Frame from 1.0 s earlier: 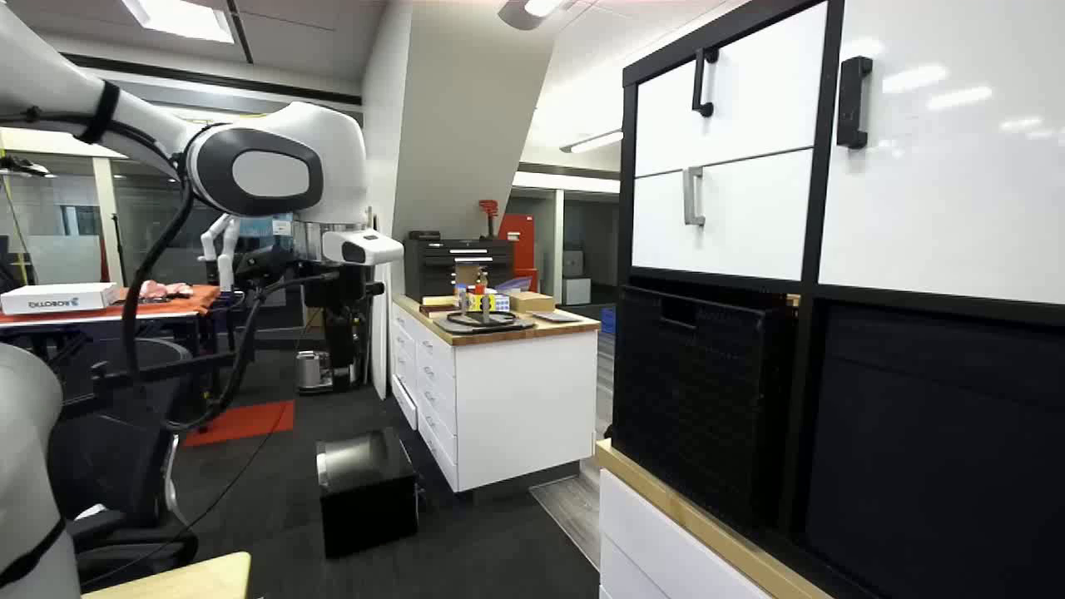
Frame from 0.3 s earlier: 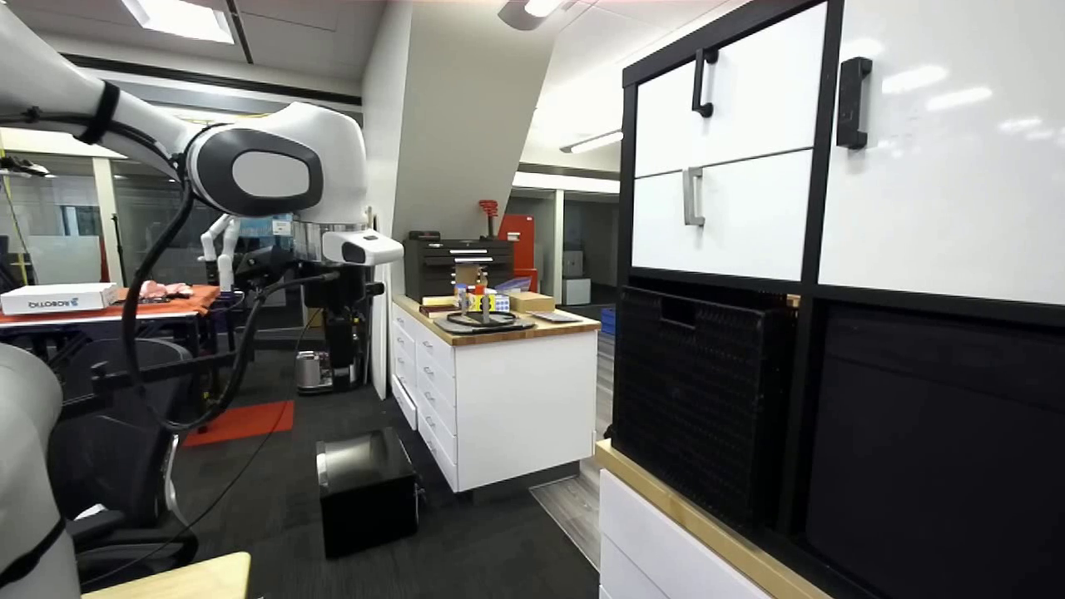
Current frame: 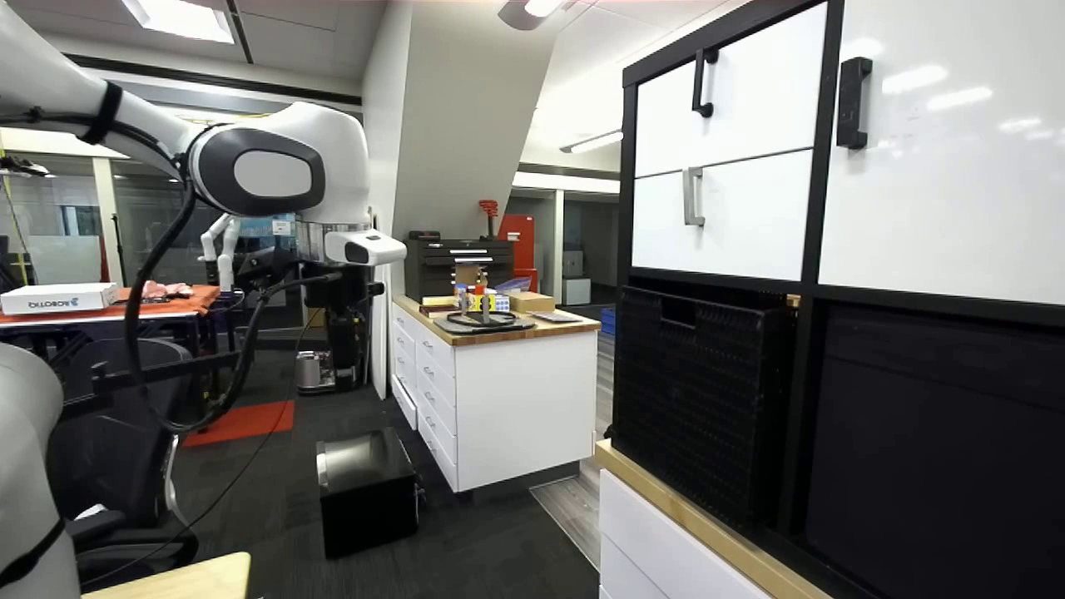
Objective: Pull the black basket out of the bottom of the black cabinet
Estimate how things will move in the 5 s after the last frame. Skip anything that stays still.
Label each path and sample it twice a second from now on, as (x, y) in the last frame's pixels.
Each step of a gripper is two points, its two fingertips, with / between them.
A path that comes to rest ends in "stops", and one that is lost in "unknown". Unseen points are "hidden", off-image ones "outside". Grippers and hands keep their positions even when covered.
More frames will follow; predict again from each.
gripper: (347, 389)/(341, 365) (378, 405)/(367, 382) (457, 421)/(437, 403) (521, 431)/(496, 412) (558, 423)/(529, 405) (557, 424)/(529, 406) (559, 425)/(530, 406) (606, 408)/(565, 394) (649, 376)/(597, 372) (668, 336)/(610, 346) (680, 304)/(626, 330)

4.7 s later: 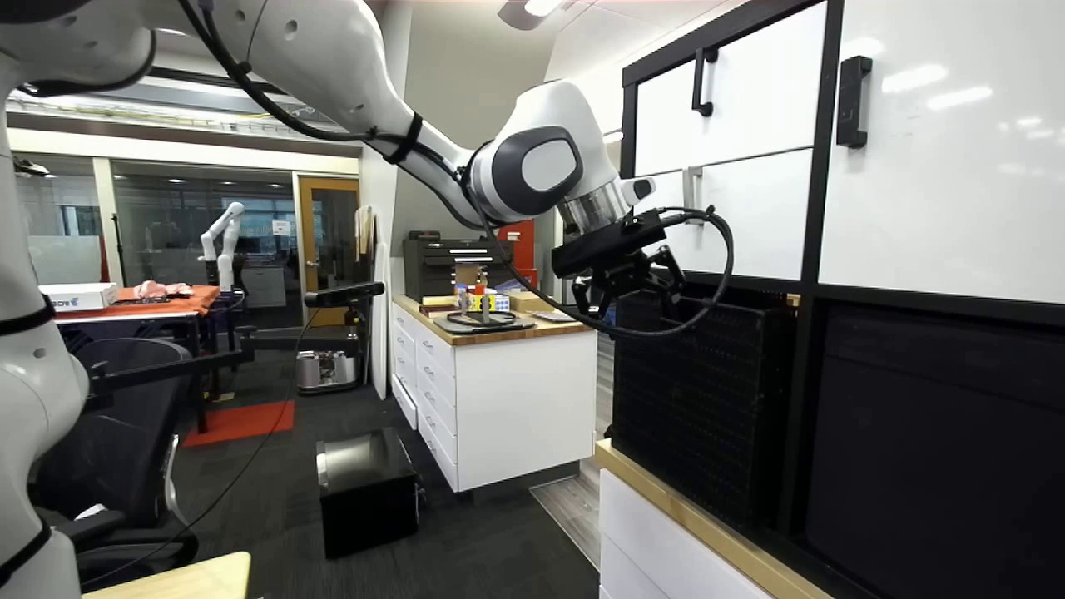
black woven basket: (702, 404) (702, 404) (702, 404) (702, 404) (702, 404) (702, 405) (701, 406) (700, 407) (696, 409) (687, 412) (679, 414)
gripper: (673, 320)/(617, 338) (686, 291)/(636, 323) (695, 290)/(648, 327) (705, 291)/(659, 330) (723, 304)/(678, 342) (733, 308)/(696, 340) (728, 315)/(712, 329) (715, 321)/(709, 326) (691, 325)/(687, 329) (667, 327)/(663, 331) (652, 330)/(645, 335)

